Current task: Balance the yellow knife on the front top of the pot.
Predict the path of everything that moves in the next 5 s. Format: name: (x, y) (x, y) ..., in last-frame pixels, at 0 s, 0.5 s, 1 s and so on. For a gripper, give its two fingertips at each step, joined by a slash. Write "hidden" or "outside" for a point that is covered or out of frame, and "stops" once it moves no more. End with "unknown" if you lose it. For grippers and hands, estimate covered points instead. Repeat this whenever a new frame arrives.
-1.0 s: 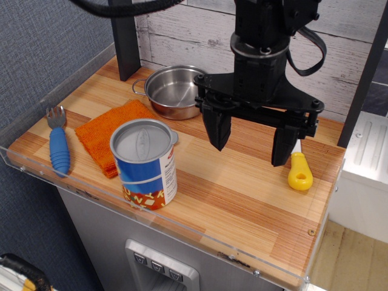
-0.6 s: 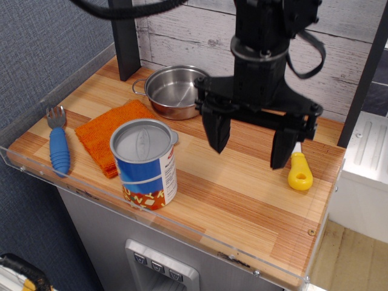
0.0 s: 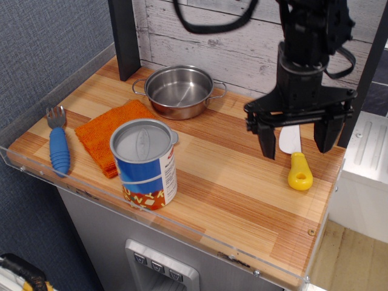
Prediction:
yellow-handled toy knife: (296, 155) (295, 155) (293, 157) (291, 158) (279, 140) (251, 93) (202, 69) (174, 67) (152, 70) (158, 80) (162, 87)
black robot gripper: (271, 159)/(324, 153) (284, 164)/(328, 158) (286, 171)/(321, 165) (289, 178)/(314, 172) (281, 162)/(303, 154) (260, 115)/(277, 105) (218, 87)/(232, 77) (189, 84)/(201, 74) (167, 87)/(179, 76) (171, 97)/(185, 84) (171, 97)/(193, 80)

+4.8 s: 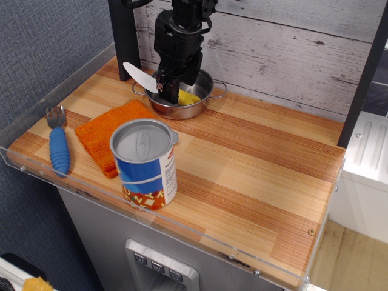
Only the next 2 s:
black robot gripper: (173, 104)/(191, 85) (168, 87)/(197, 73) (141, 67)/(186, 59) (92, 85)/(140, 88) (45, 92)/(96, 93)

